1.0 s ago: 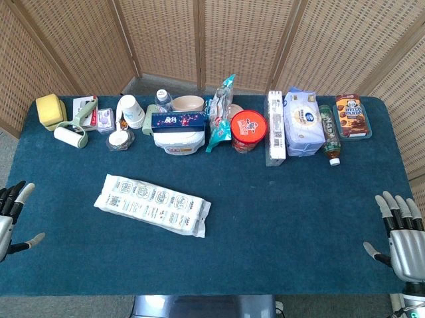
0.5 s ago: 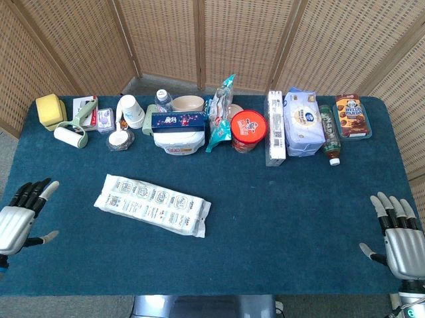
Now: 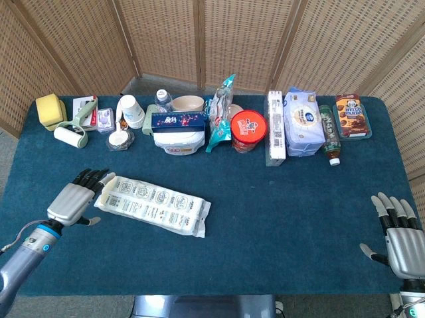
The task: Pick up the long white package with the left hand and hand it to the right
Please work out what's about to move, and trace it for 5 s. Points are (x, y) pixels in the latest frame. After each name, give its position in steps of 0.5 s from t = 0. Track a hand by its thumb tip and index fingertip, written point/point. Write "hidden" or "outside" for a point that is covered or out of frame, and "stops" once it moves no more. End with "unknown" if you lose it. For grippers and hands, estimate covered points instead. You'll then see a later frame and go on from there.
long white package: (153, 205) (155, 206) (157, 205) (162, 202) (193, 207) (216, 215) (228, 215) (230, 215) (228, 211) (230, 215) (231, 215)
left robot hand: (100, 219)/(114, 174) (119, 214)/(137, 172) (124, 216)/(142, 178) (129, 214)/(144, 178) (155, 217)/(172, 179) (179, 224)/(196, 186) (191, 227)/(206, 188) (200, 229)/(213, 191) (197, 224)/(211, 185) (200, 226)/(214, 188) (200, 227)/(219, 181)
right robot hand: (361, 244)/(373, 197) (363, 244)/(377, 195) (361, 245)/(373, 196) (337, 250)/(341, 201) (295, 250)/(291, 200) (279, 244)/(275, 193) (268, 245)/(260, 197) (267, 238)/(261, 185) (269, 239)/(256, 201) (266, 241)/(260, 214) (266, 241)/(264, 218)

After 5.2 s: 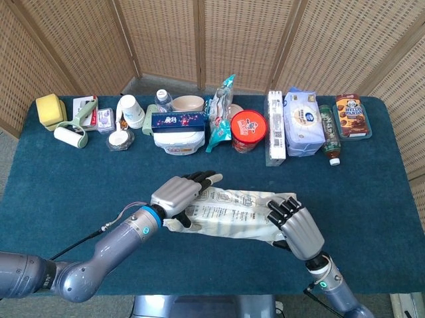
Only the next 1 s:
long white package: (232, 214) (241, 205) (250, 199)
left robot hand: (200, 227)/(222, 176) (165, 211)/(183, 156) (97, 194)/(102, 139)
right robot hand: (267, 240)/(266, 218) (277, 234)/(275, 211) (283, 230)/(283, 207)

